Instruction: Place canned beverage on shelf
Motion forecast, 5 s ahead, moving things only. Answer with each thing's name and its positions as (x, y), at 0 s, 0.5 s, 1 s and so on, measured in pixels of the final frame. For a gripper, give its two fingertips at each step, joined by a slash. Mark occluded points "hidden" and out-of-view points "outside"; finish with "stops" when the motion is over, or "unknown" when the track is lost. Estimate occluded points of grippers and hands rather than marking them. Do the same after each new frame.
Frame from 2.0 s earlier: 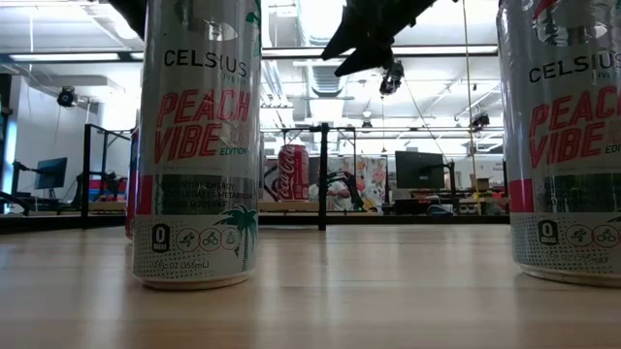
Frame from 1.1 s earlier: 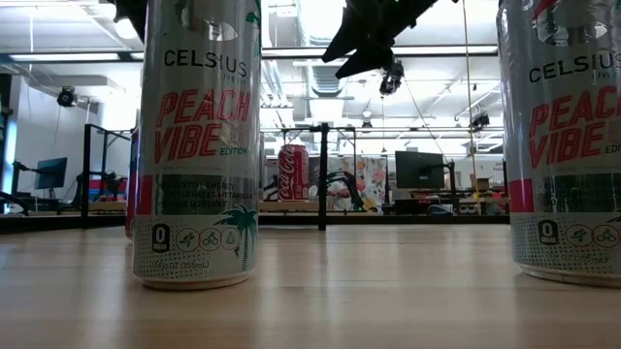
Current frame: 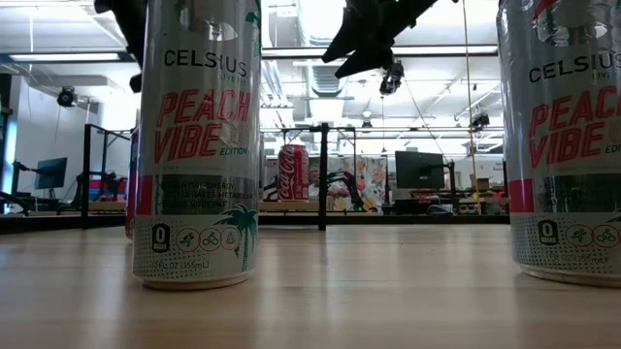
robot's left gripper: (189, 132)/(189, 132) (199, 134)/(199, 134) (193, 122)/(193, 122) (185, 131)/(185, 131) (186, 136)/(186, 136) (195, 123)/(195, 123) (227, 120)/(227, 120) (223, 148)/(223, 148) (207, 151)/(207, 151) (202, 124)/(202, 124) (155, 127)/(155, 127)

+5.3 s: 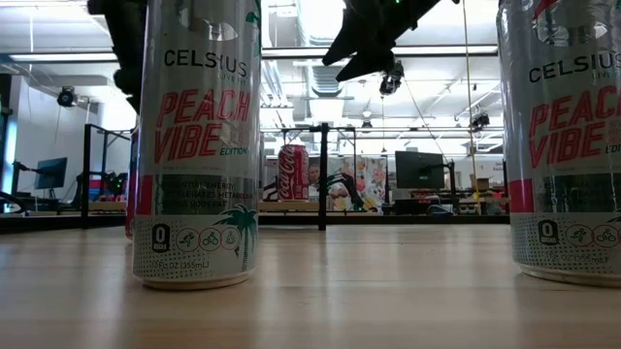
robot's left gripper: (160, 142)/(160, 142) (162, 143)/(162, 143) (161, 140)/(161, 140) (202, 73)/(202, 73) (216, 37)/(216, 37) (224, 44)/(224, 44) outside outside outside outside outside
robot's right gripper: (325, 64)/(336, 80) (325, 65)/(336, 80) (324, 62)/(335, 79) (324, 50)/(334, 71) (370, 7)/(382, 58) (602, 5)/outside outside outside outside outside outside

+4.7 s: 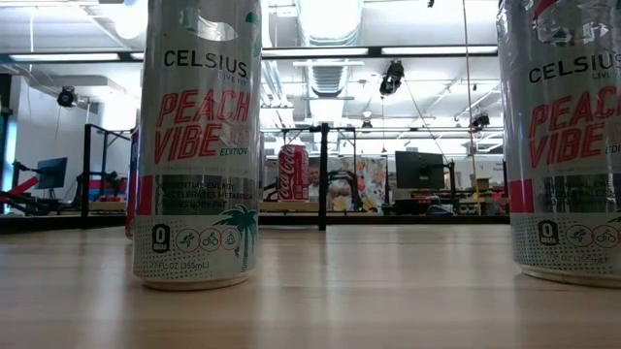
slim blue and silver drink can: hidden hidden hidden hidden hidden hidden (319, 54) (297, 72) (291, 73) stops
robot's left gripper: outside outside outside outside outside outside (237, 3)/(237, 1) (253, 52)/(261, 57) (274, 82)/(286, 91) (283, 81)/(294, 89) (284, 83)/(293, 89)
robot's right gripper: outside outside outside outside outside outside/(350, 5) (311, 52)/(323, 65) (289, 68)/(300, 78) (282, 66)/(294, 76) stops

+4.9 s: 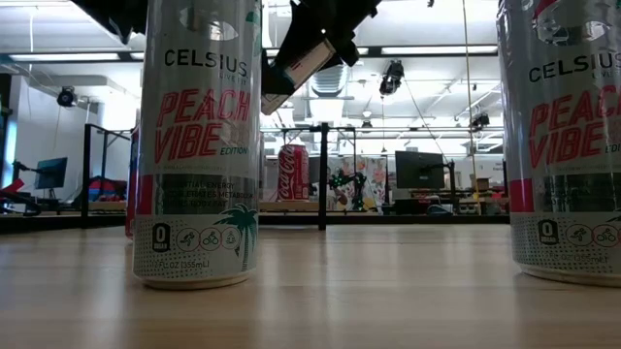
slim blue and silver drink can: (289, 73) (288, 75) (287, 71) (277, 47) hidden hidden hidden hidden hidden hidden hidden
robot's left gripper: (284, 83)/(293, 89) (282, 88)/(291, 93) (283, 87)/(293, 90) (276, 69)/(285, 64) (244, 34)/(248, 21) (243, 35)/(250, 23) (241, 40)/(250, 28) (238, 43)/(251, 28) (209, 27)/(223, 12) outside outside
robot's right gripper: (281, 65)/(295, 78) (280, 54)/(298, 71) (284, 17)/(299, 40) outside outside outside/(252, 6) outside/(235, 9) outside/(243, 11) (248, 26)/(260, 36) (239, 59)/(251, 69) (218, 73)/(231, 82)

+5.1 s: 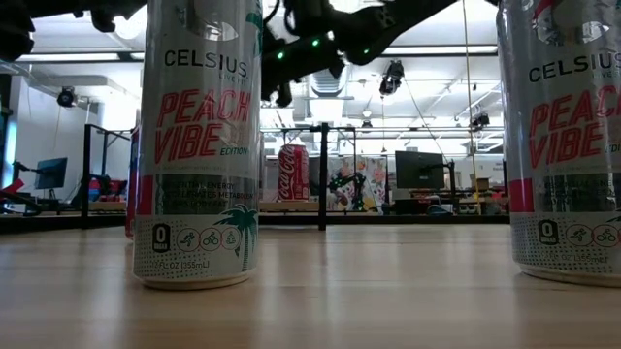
robot's left gripper: outside outside outside outside outside outside outside outside outside outside (171, 4)/outside
robot's right gripper: (214, 81)/(227, 90) (209, 105)/(223, 112) (211, 125)/(226, 131) (217, 132)/(233, 138) (221, 140)/(237, 144) (220, 140)/(236, 145) (220, 136)/(236, 142) (224, 146)/(240, 150) (220, 143)/(243, 150) (226, 118)/(248, 126) (252, 90)/(265, 98)

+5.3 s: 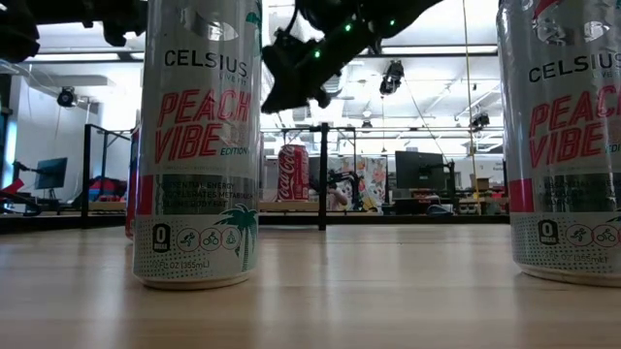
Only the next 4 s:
robot's left gripper: (175, 8)/outside (180, 12)/outside (190, 20)/(204, 0) (209, 26)/(224, 10) (226, 49)/(234, 50) (239, 97)/(239, 97) (240, 125)/(240, 125) (228, 132)/(228, 132) (230, 118)/(230, 118)
robot's right gripper: (263, 112)/(265, 113) (262, 139)/(262, 139) (254, 133)/(254, 133) (263, 113)/(263, 113) (296, 73)/(296, 73) (307, 75)/(307, 75) stops

